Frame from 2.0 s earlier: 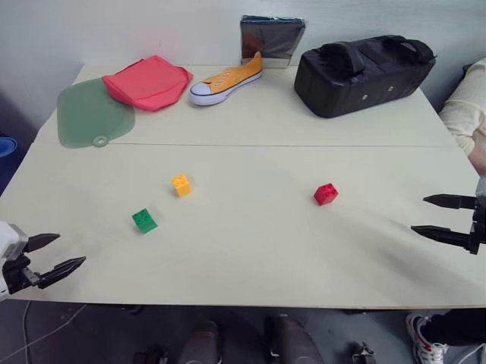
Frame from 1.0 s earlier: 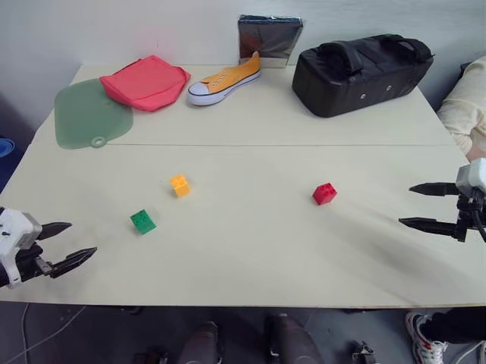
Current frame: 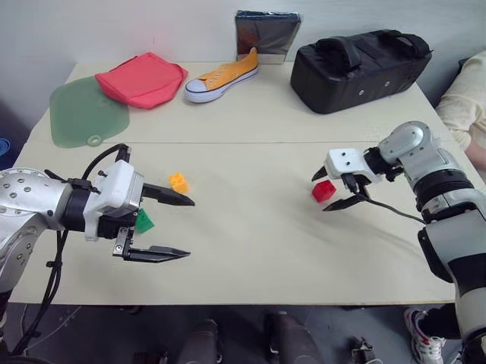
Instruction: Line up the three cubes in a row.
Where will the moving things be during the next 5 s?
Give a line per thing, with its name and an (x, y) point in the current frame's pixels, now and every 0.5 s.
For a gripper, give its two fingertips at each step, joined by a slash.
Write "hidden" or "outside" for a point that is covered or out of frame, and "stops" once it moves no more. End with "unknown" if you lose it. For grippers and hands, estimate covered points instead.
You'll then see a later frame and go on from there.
red cube: (323, 191) (322, 191) (327, 223) (338, 260) (339, 262) (339, 262) (337, 262) (335, 261) (334, 261) (339, 263) (339, 262)
green cube: (141, 221) (143, 221) hidden hidden hidden (150, 217) (148, 218) (145, 219) (144, 220) (184, 227) (240, 231)
left gripper: (195, 204)/(191, 253) (200, 196)/(198, 244) (218, 201)/(211, 251) (234, 206)/(222, 258) (236, 208)/(224, 258) (175, 207)/(184, 246) (165, 205)/(175, 240) (155, 204)/(165, 234) (147, 202)/(158, 228) (189, 214)/(192, 237) (246, 221)/(247, 243)
right gripper: (311, 180)/(322, 210) (312, 184)/(319, 201) (318, 214)/(324, 230) (327, 251)/(333, 270) (326, 247)/(333, 284) (339, 193)/(346, 235) (331, 192)/(338, 236) (323, 190)/(331, 238) (316, 189)/(323, 238) (322, 217)/(332, 266) (330, 244)/(340, 294)

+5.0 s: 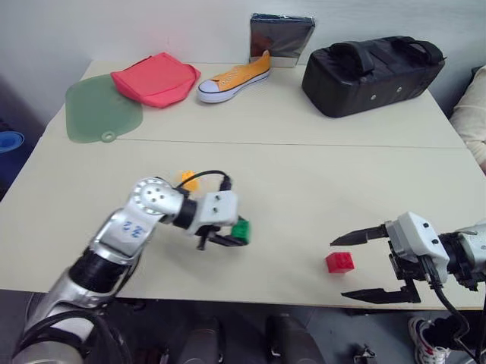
green cube: (240, 231) (258, 256) (263, 259) stops
yellow cube: (188, 181) (189, 181) (193, 180) (193, 180) (185, 182) (187, 181) (186, 182) (186, 181) (186, 187) (188, 218) (190, 248)
left gripper: (246, 221)/(247, 243) (262, 246)/(263, 268) (267, 249)/(268, 270) (267, 246)/(267, 280) (206, 235)/(210, 271) (146, 202)/(159, 234) (146, 182)/(159, 207) (177, 177)/(185, 193) (196, 180)/(201, 192) (201, 211)/(202, 225) (206, 242)/(204, 259)
right gripper: (330, 244)/(340, 294) (335, 250)/(345, 303) (337, 243)/(345, 293) (335, 237)/(342, 286) (334, 212)/(340, 259) (321, 194)/(324, 239) (315, 189)/(317, 234) (314, 196)/(313, 240) (313, 202)/(311, 246) (313, 213)/(316, 259) (312, 225)/(320, 272)

